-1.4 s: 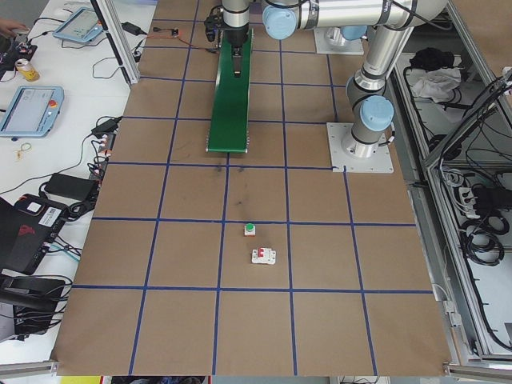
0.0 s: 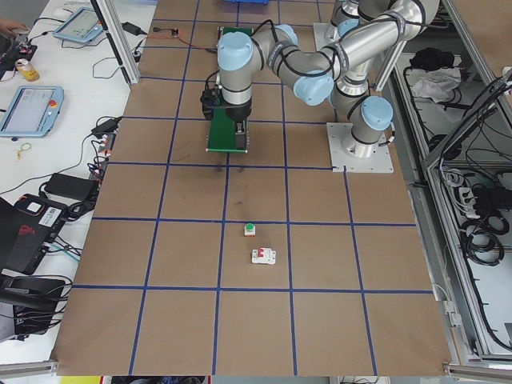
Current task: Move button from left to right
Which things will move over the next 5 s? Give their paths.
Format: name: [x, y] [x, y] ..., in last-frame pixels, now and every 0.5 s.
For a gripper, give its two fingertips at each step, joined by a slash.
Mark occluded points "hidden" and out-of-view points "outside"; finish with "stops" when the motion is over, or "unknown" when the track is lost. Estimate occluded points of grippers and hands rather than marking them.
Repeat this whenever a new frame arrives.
green push button: [250, 230] [250, 230] [250, 230] [250, 230] [250, 230] [250, 230] [249, 229] [247, 226] [237, 193] [227, 161] [218, 133]
robot gripper: [241, 147]/[241, 138] [242, 179]/[242, 170] [243, 211]/[243, 202] [244, 236]/[244, 226] [246, 241]/[246, 231] [248, 245]/[248, 235] [248, 240]/[248, 232] [246, 233]/[246, 227] [236, 200]/[236, 194] [225, 168]/[226, 162] [217, 139]/[217, 134]

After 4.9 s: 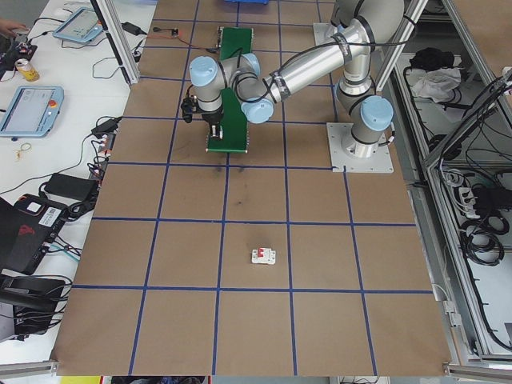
green push button: [218, 133] [222, 133] [226, 133] [230, 133] [231, 123] [231, 112] [232, 103] [233, 94] [234, 87] [235, 79] [236, 72]
robot gripper: [216, 139]/[217, 134] [221, 140]/[222, 134] [226, 141]/[227, 134] [232, 141]/[232, 133] [242, 123]/[241, 115] [249, 108]/[248, 100] [247, 97]/[247, 90] [246, 89]/[246, 81] stops

